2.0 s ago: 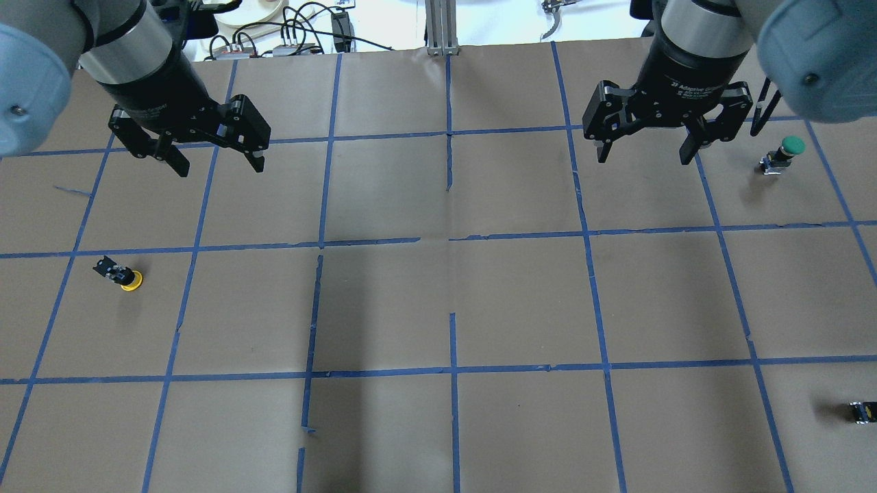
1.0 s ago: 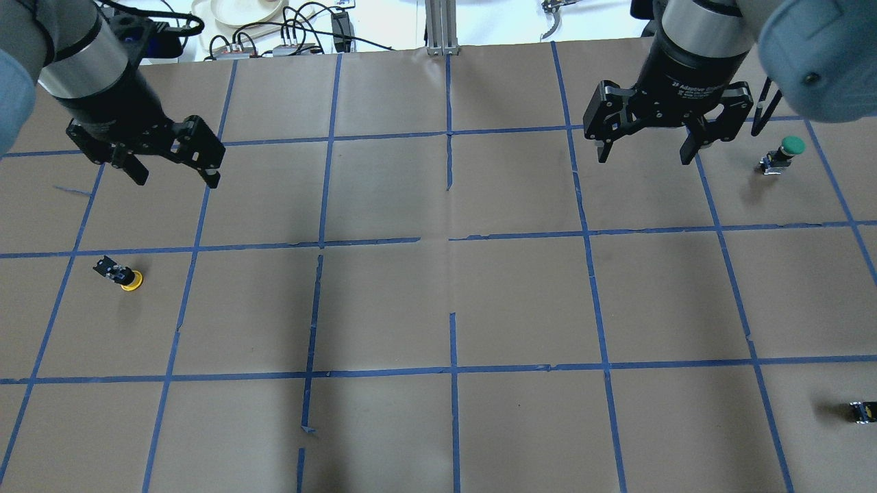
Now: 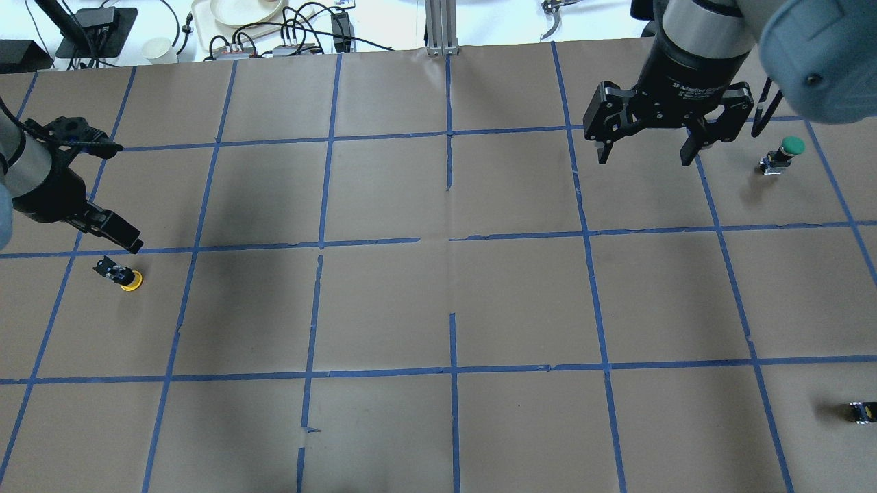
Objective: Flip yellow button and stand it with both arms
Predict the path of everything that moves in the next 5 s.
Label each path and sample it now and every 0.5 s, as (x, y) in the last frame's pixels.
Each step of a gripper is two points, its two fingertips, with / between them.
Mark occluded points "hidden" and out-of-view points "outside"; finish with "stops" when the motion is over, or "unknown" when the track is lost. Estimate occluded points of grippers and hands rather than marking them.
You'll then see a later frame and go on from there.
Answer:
yellow push button: (119, 275) (119, 275) (119, 275) (119, 275) (119, 274) (117, 261) (147, 246) (282, 209) (375, 180) (443, 154) (460, 137)
robot's left gripper: (84, 239)/(125, 258) (83, 245)/(116, 268) (99, 255)/(129, 280) (103, 258)/(131, 281) (109, 261)/(125, 274) (106, 249)/(120, 260) (161, 220)/(172, 225) (274, 201)/(282, 197) (382, 169)/(385, 154) (434, 155)/(434, 137) (455, 136)/(454, 116)
robot's right gripper: (604, 156)/(680, 158) (604, 156)/(680, 158) (604, 156)/(679, 158) (604, 156)/(680, 158) (604, 156)/(680, 158) (603, 159)/(679, 161) (603, 160)/(678, 162) (603, 160)/(679, 162) (607, 158)/(684, 160) (624, 159)/(707, 169) (591, 104)/(653, 157)

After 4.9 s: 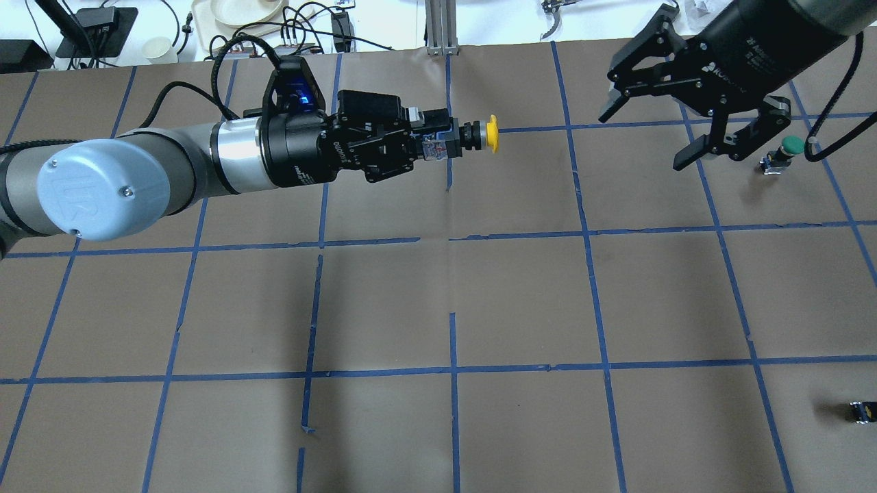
yellow push button: (459, 138) (463, 131) (465, 127) (465, 122) (465, 120) (466, 118) (468, 116) (472, 114) (475, 111) (547, 149) (627, 191)
robot's left gripper: (453, 139)/(451, 119) (458, 132)/(456, 110) (459, 131)/(457, 107) (459, 123)/(457, 99) (460, 122)/(457, 98) (460, 121)/(458, 96) (460, 120)/(458, 96) (460, 124)/(457, 98) (448, 137)/(440, 81) (412, 169)/(415, 121) (360, 192)/(385, 159)
robot's right gripper: (604, 118)/(672, 161) (542, 58)/(585, 138) (523, 64)/(554, 149) (515, 76)/(538, 156) (479, 65)/(498, 142) (474, 65)/(492, 143) (472, 86)/(485, 142) (472, 98)/(480, 132) (482, 98)/(491, 131) (548, 144)/(568, 168) (636, 192)/(665, 193)

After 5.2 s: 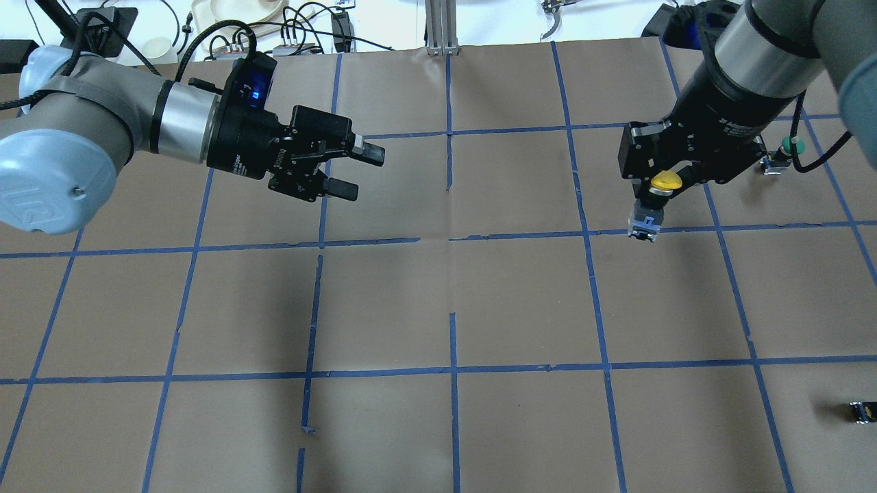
yellow push button: (654, 205) (724, 216) (791, 224) (809, 244) (827, 264) (836, 275) stops
robot's left gripper: (344, 198)/(375, 170) (288, 200)/(335, 186) (266, 191)/(323, 189) (241, 170)/(302, 171) (240, 179)/(301, 180) (239, 180)/(300, 181) (228, 176)/(289, 175) (225, 172)/(286, 171) (230, 175)/(292, 171) (234, 173)/(295, 167) (238, 175)/(299, 167)
robot's right gripper: (654, 200)/(681, 193) (707, 210)/(723, 194) (783, 228)/(786, 207) (829, 250)/(824, 228) (842, 275)/(833, 255) (836, 285)/(826, 262) (866, 280)/(849, 228) (861, 248)/(853, 193) (795, 185)/(806, 135) (691, 124)/(724, 89) (600, 131)/(658, 103)

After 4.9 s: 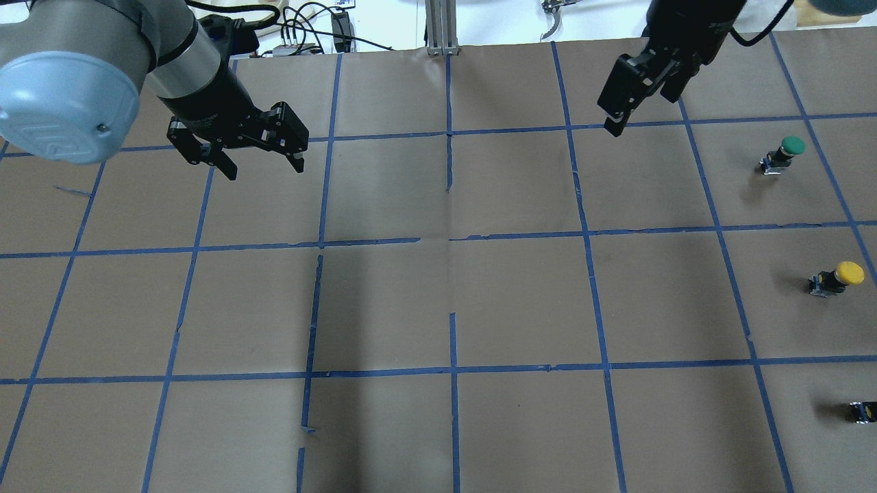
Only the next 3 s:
robot's left gripper: (237, 175)/(298, 167) (240, 176)/(301, 169) (240, 178)/(302, 171) (240, 181)/(302, 174) (236, 181)/(300, 174) (196, 178)/(268, 174) (176, 166)/(252, 163)
robot's right gripper: (616, 127)/(668, 97) (578, 130)/(652, 117) (588, 121)/(669, 115) (593, 142)/(676, 136) stops

